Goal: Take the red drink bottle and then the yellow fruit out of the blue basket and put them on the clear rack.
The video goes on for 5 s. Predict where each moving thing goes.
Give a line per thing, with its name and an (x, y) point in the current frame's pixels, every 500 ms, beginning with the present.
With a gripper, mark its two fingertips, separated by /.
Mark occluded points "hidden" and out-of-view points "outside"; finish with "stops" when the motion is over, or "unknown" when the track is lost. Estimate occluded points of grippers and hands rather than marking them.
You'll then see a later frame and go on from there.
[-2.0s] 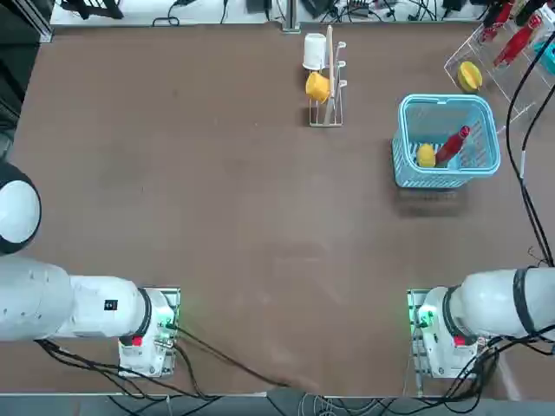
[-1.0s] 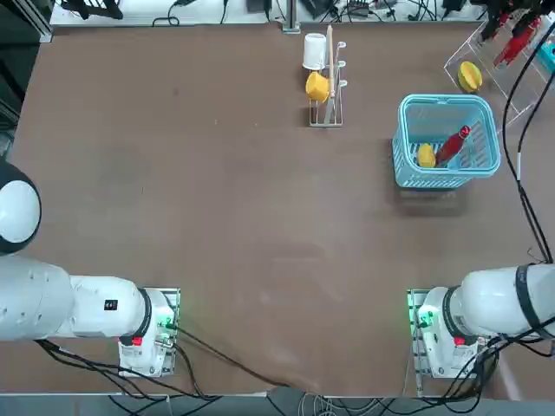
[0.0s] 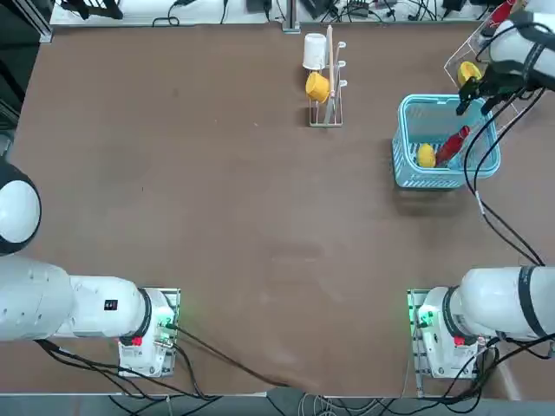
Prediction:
red drink bottle: (452, 146) (452, 146) (452, 146) (452, 146) (452, 146) (457, 139) (476, 110) (495, 82) (518, 66) (533, 67) (537, 69)
right gripper: (459, 113)/(484, 112) (455, 124)/(479, 124) (453, 131)/(475, 131) (453, 134)/(473, 134) (453, 136)/(470, 137) (460, 129)/(474, 130) (482, 97)/(498, 97) (504, 64)/(522, 64) (527, 48)/(544, 49) (547, 46)/(553, 48) outside

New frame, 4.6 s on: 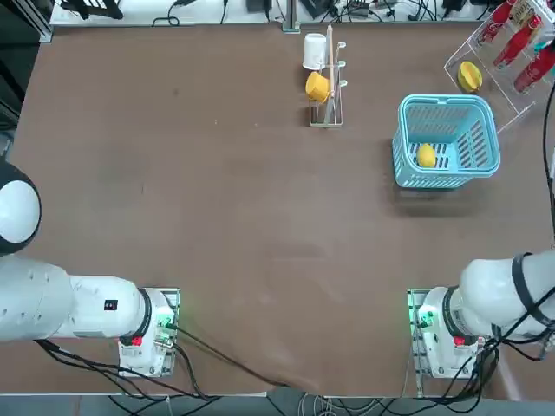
red drink bottle: (536, 68) (538, 69) (540, 70) (540, 72) (539, 75) (537, 78) stops
right gripper: (552, 47)/(553, 49) outside outside outside outside outside outside outside outside outside (517, 41)/(545, 40)

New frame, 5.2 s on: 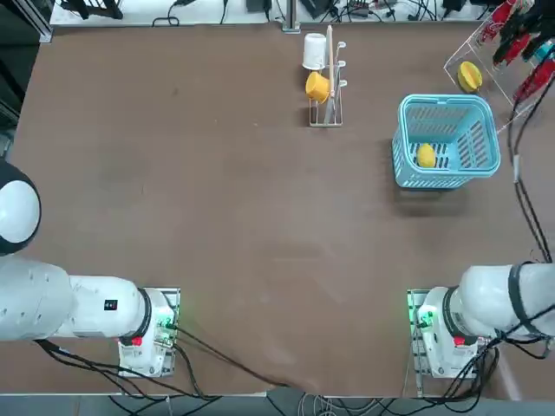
yellow lemon-like fruit: (426, 156) (426, 156) (426, 156) (426, 156) (426, 156) (426, 156) (426, 156) (427, 158) (426, 158) (430, 146) (447, 118)
right gripper: (495, 62)/(525, 59) (459, 103)/(486, 101) (441, 133)/(466, 130) (433, 145)/(456, 143) (426, 151)/(449, 149) (421, 154)/(442, 152) (418, 157)/(439, 155) (416, 159)/(437, 158) (416, 160)/(435, 159) (420, 147)/(440, 146) (435, 120)/(458, 118)

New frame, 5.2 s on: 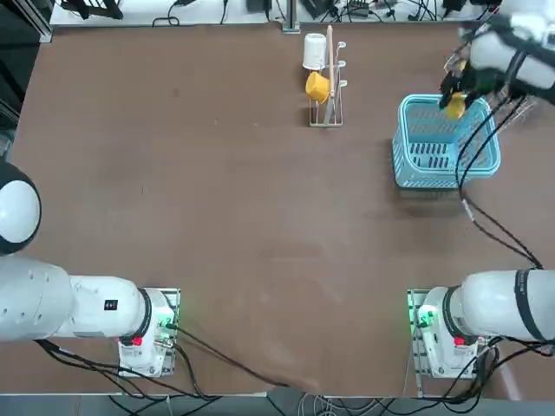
yellow lemon-like fruit: (455, 105) (487, 78) (501, 71) (501, 75) (497, 89) (495, 99) (496, 102) (497, 103) (496, 105) (496, 108) (494, 109)
right gripper: (442, 107)/(467, 105) (473, 81)/(499, 76) (488, 76)/(513, 69) (488, 83)/(513, 75) (485, 94)/(508, 88) (484, 102)/(506, 96) (485, 104)/(507, 99) (485, 104)/(508, 100) (485, 104)/(509, 100) (484, 104)/(509, 100) (485, 100)/(510, 95)

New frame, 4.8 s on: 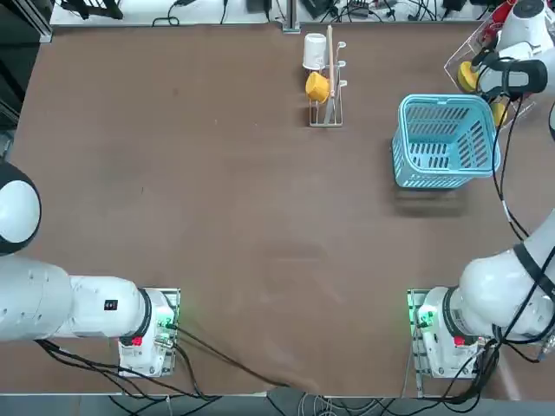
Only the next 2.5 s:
right gripper: (484, 104)/(509, 100) (487, 95)/(512, 90) (487, 66)/(515, 61) (489, 39)/(519, 34) (498, 28)/(529, 26) (496, 27)/(529, 25)

